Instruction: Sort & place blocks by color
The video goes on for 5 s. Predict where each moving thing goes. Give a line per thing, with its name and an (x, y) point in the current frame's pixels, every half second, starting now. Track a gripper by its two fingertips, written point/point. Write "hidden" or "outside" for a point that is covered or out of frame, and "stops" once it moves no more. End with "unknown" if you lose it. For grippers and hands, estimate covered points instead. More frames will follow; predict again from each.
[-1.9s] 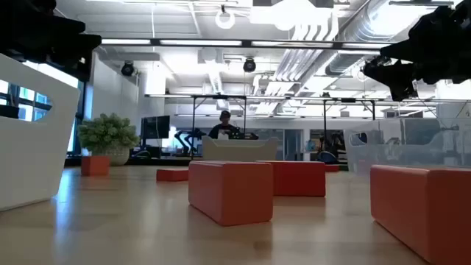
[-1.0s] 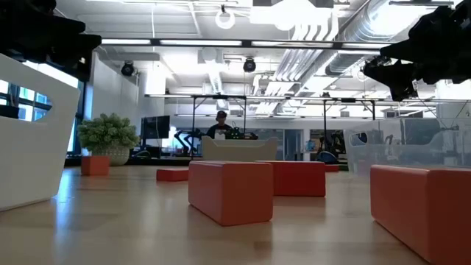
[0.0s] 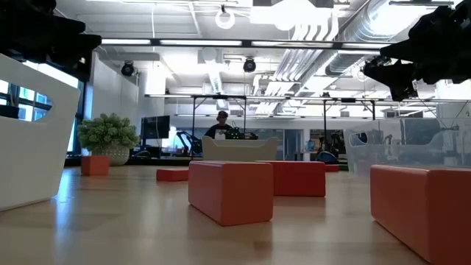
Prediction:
robot's left gripper: (103, 42)/(89, 32) (103, 42)/(89, 32) (103, 42)/(89, 32) (103, 42)/(89, 32) (103, 42)/(89, 32) (103, 42)/(89, 32) (103, 42)/(89, 32) (104, 44)/(91, 31) (109, 48)/(99, 35) stops
robot's right gripper: (379, 55)/(364, 73) (379, 55)/(364, 73) (379, 55)/(364, 73) (379, 55)/(364, 73) (376, 48)/(363, 68) (368, 24)/(360, 49) outside/(372, 11) outside outside outside outside

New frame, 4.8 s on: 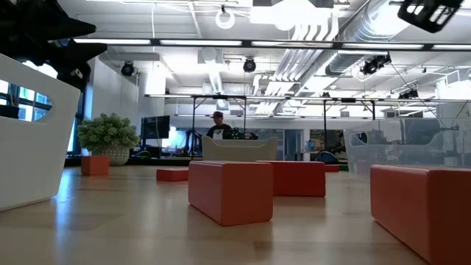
long green block: hidden hidden hidden hidden hidden hidden hidden (387, 86) (342, 64) (332, 66) (365, 94)
robot's right gripper: outside outside outside outside outside outside outside outside (332, 63)/(335, 69) (326, 49)/(330, 50) (346, 73)/(350, 71)

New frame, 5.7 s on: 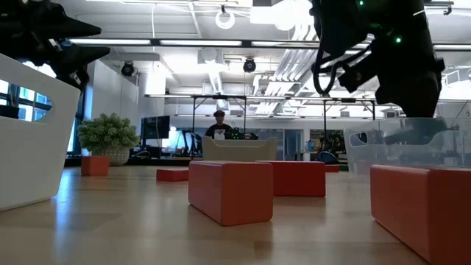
long green block: (412, 134) (398, 119) (401, 116) (425, 138) (432, 148) (435, 155) hidden hidden hidden hidden hidden
robot's left gripper: (112, 52)/(104, 36) (112, 52)/(105, 37) (113, 53)/(107, 38) (117, 57)/(113, 43) (117, 58)/(114, 44) (119, 61)/(117, 49) (119, 63)/(116, 46) (117, 22)/(113, 5) (134, 21)/(135, 8) (165, 53)/(171, 42) (185, 82)/(195, 71)
robot's right gripper: (426, 133)/(426, 128) (406, 122)/(407, 118) (415, 124)/(418, 123) (437, 141)/(440, 142) (441, 150)/(444, 151) (446, 157)/(449, 157) (446, 156)/(453, 157) (425, 144)/(437, 147) (373, 114)/(384, 123) (343, 77)/(350, 91) (344, 77)/(350, 90)

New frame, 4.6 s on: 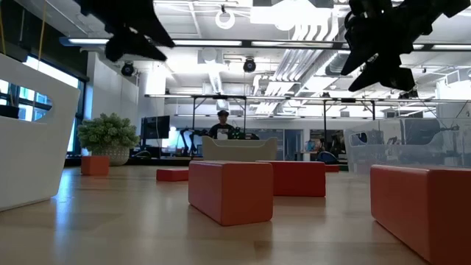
flat red block: (183, 174) (183, 174) (183, 174) (183, 174) (183, 174) (186, 174) (188, 170) (184, 136) (164, 56) (95, 7) (13, 22)
robot's left gripper: (169, 62)/(176, 52) (188, 86)/(200, 74) (193, 113)/(207, 104) (186, 145)/(202, 140) (177, 165)/(194, 163) (179, 180)/(196, 179) (180, 180)/(187, 180) (178, 140)/(183, 138) (165, 62)/(166, 54) (85, 18)/(78, 2) outside
robot's right gripper: (343, 77)/(350, 90) (344, 77)/(350, 90) (346, 79)/(352, 92) (346, 79)/(351, 92) (346, 79)/(351, 92) (347, 81)/(353, 93) (346, 79)/(351, 92) (328, 58)/(333, 73) (306, 28)/(309, 45) (299, 11)/(301, 29) (299, 13)/(301, 31)

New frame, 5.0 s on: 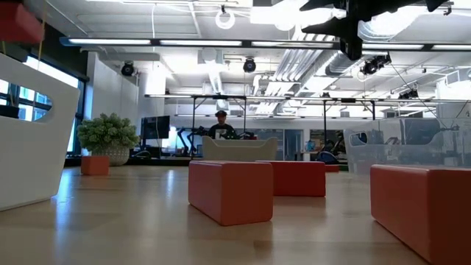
robot's left gripper: outside outside outside outside outside (87, 15)/outside (152, 15)/(152, 1) (161, 37)/(166, 31) (159, 46)/(166, 42) stops
robot's right gripper: (299, 13)/(301, 31) (300, 14)/(302, 32) (300, 15)/(302, 33) (301, 17)/(303, 35) (304, 37)/(308, 52) (305, 63)/(315, 77) (315, 83)/(325, 90) (330, 90)/(342, 94) (346, 129)/(362, 131) (358, 151)/(375, 150) (359, 165)/(376, 163)

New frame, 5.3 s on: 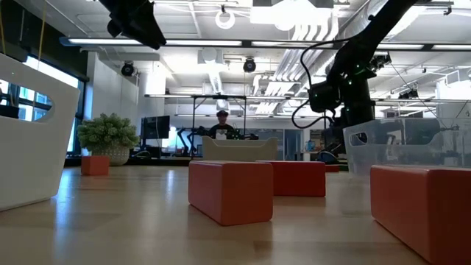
small orange block: (362, 167) (331, 139) (300, 110) (273, 82) (256, 64) (249, 72) (245, 88) (242, 105) (240, 116) hidden hidden
robot's left gripper: (159, 47)/(165, 44) (158, 51)/(164, 49) (157, 54)/(162, 53) stops
robot's right gripper: (362, 169)/(375, 167) (360, 159)/(368, 158) (313, 116)/(321, 117) (263, 80)/(269, 84) (251, 53)/(255, 57) (243, 83)/(248, 86) (244, 124)/(250, 128) (239, 113)/(244, 116) (239, 125)/(243, 126) (242, 147)/(246, 148) (243, 152)/(248, 153)

